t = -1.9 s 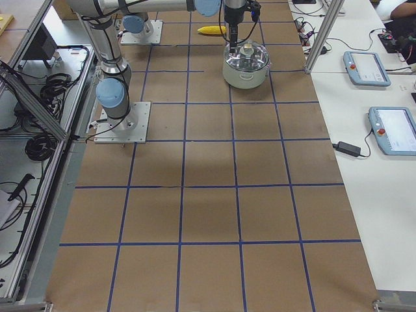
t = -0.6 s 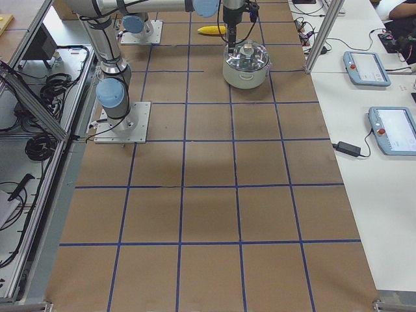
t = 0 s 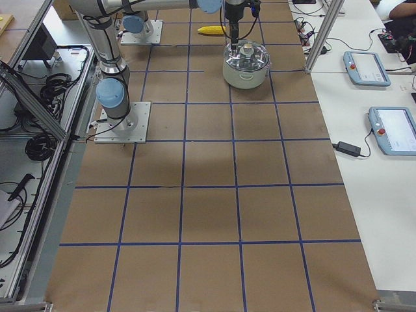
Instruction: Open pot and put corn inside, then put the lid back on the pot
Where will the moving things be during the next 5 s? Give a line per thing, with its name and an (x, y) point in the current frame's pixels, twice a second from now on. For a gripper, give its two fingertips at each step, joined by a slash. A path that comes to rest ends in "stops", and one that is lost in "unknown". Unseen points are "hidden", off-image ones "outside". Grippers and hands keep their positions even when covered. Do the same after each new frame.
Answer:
robot's right gripper: (232, 38)/(234, 50) (240, 31)/(243, 42) (247, 32)/(251, 43) (249, 37)/(254, 48) (249, 39)/(253, 50) (250, 41)/(254, 52) (251, 43)/(255, 54) (251, 45)/(255, 55) (251, 46)/(254, 55) (252, 50)/(253, 53) (253, 51)/(253, 51)

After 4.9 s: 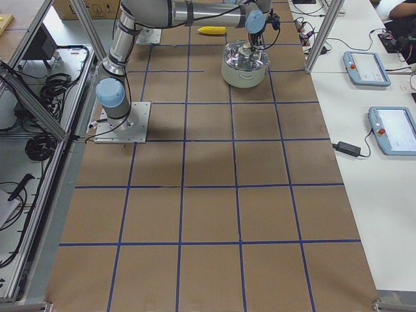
glass pot lid: (246, 54) (246, 54) (246, 54) (246, 54) (246, 54) (248, 53) (251, 48) (255, 43) (252, 40) (240, 40) (224, 40)
robot's left gripper: outside outside outside outside outside outside outside outside outside/(217, 1) (218, 15)/(216, 22) (217, 24)/(216, 32)
robot's right gripper: (253, 51)/(253, 51) (251, 46)/(254, 53) (249, 43)/(253, 54) (248, 42)/(251, 53) (245, 45)/(249, 55) (247, 48)/(249, 54) (250, 42)/(252, 48) (256, 34)/(259, 40) (254, 31)/(257, 37) (241, 28)/(244, 35) (226, 29)/(229, 37)

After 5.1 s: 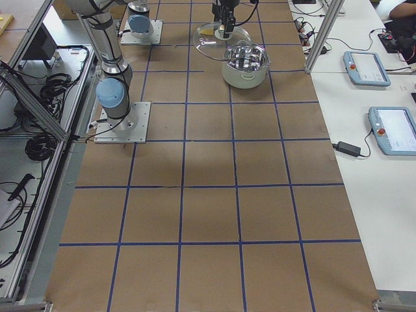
glass pot lid: (222, 40) (219, 44) (217, 47) (215, 49) (214, 50) (214, 51) (215, 51) (216, 51) (226, 51) (236, 52) (244, 53)
yellow corn cob: (212, 30) (214, 27) (220, 26) (237, 28) (246, 36) (246, 48) (246, 57) (246, 66) stops
robot's left gripper: (217, 25)/(216, 33) (217, 28)/(217, 33) (224, 23)/(224, 25) (243, 22)/(243, 24) (252, 37)/(252, 39) (253, 47)/(253, 50) (253, 35)/(253, 44) (246, 7)/(247, 16) outside outside outside
robot's right gripper: (225, 30)/(227, 38) (221, 35)/(223, 42) (218, 37)/(220, 44) (217, 38)/(219, 46) (215, 41)/(217, 49) (215, 42)/(217, 49) (215, 41)/(217, 49) (217, 41)/(219, 48) (230, 44)/(231, 51) (239, 44)/(240, 50) (246, 46)/(247, 52)

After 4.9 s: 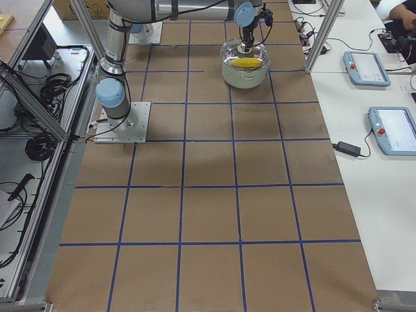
robot's right gripper: (245, 45)/(247, 52) (248, 48)/(250, 54) (251, 46)/(253, 52) (250, 46)/(251, 52) (249, 47)/(250, 53) (249, 48)/(250, 54) (248, 48)/(249, 54) (247, 48)/(249, 54) (251, 40)/(254, 51) (258, 34)/(260, 45) (249, 35)/(249, 48)

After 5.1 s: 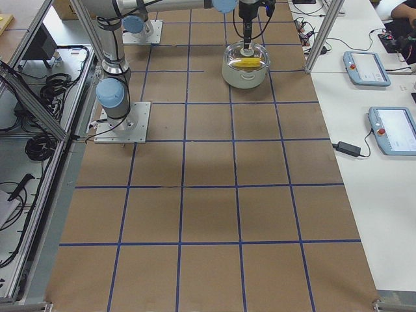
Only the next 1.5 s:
robot's right gripper: (246, 36)/(247, 48) (231, 38)/(231, 51) (227, 41)/(226, 54) (228, 40)/(227, 53)

